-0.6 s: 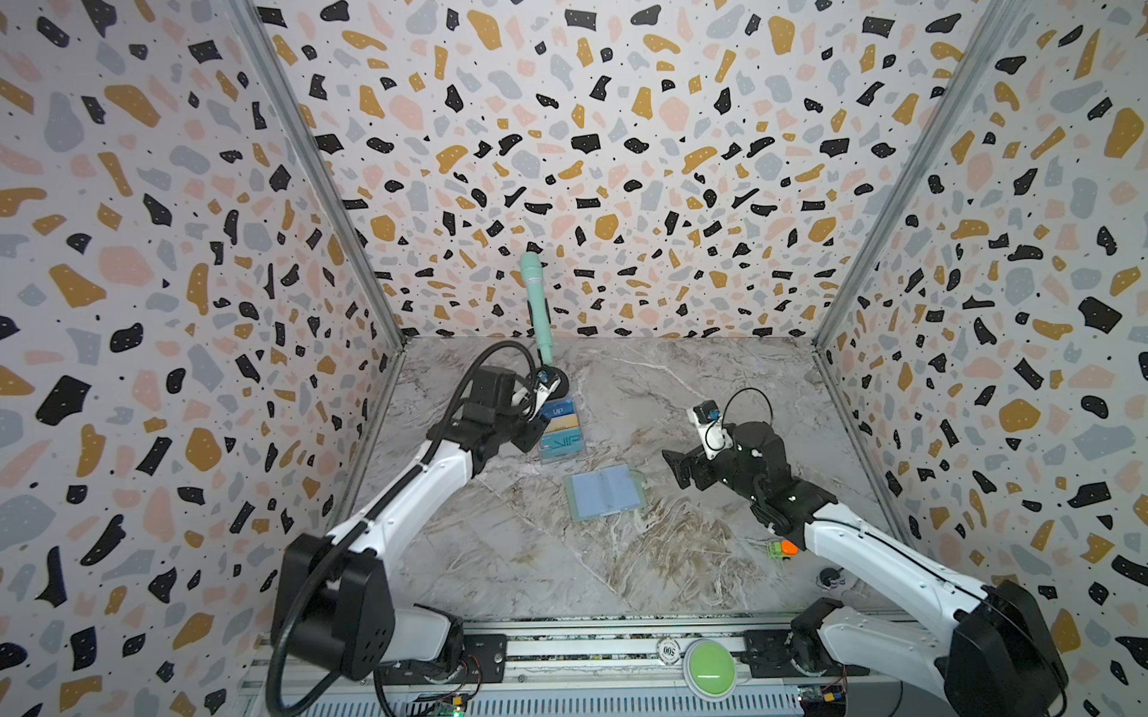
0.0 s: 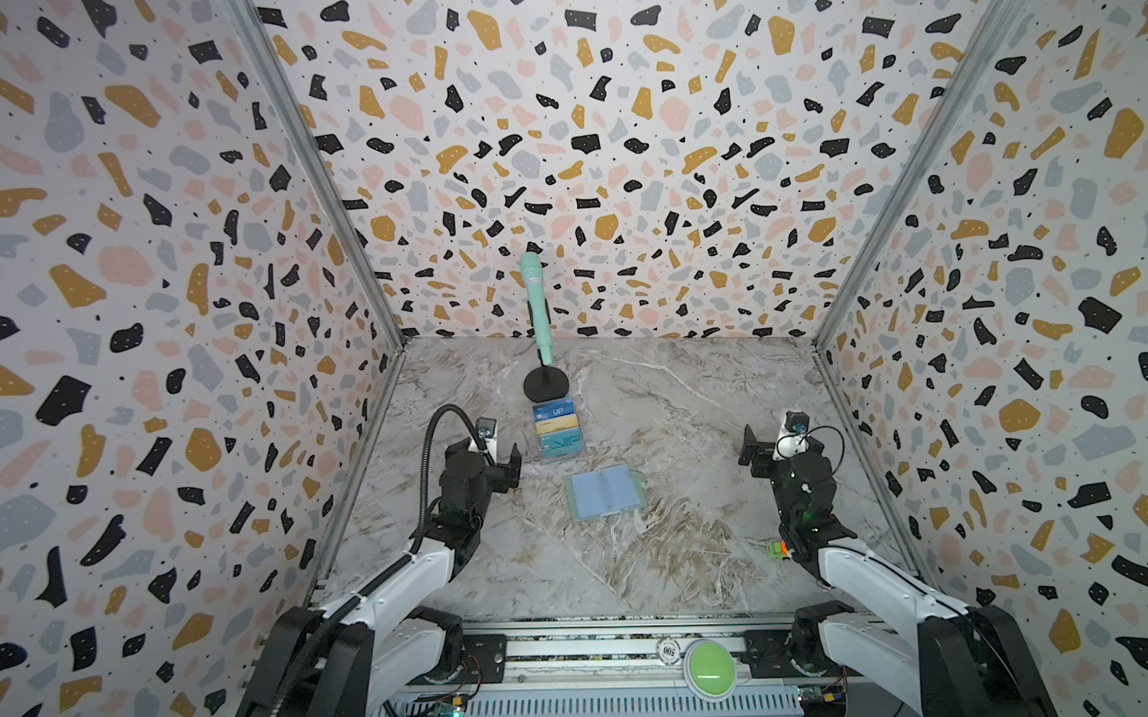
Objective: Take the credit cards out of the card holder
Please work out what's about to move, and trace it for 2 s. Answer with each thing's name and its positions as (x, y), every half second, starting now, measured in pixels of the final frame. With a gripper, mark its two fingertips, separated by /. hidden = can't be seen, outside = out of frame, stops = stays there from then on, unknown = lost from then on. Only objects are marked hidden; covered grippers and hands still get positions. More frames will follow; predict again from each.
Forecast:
robot's left gripper: (469, 440)/(511, 446) (455, 444)/(501, 446) (444, 446)/(491, 445) (433, 453)/(480, 447) (433, 453)/(480, 447)

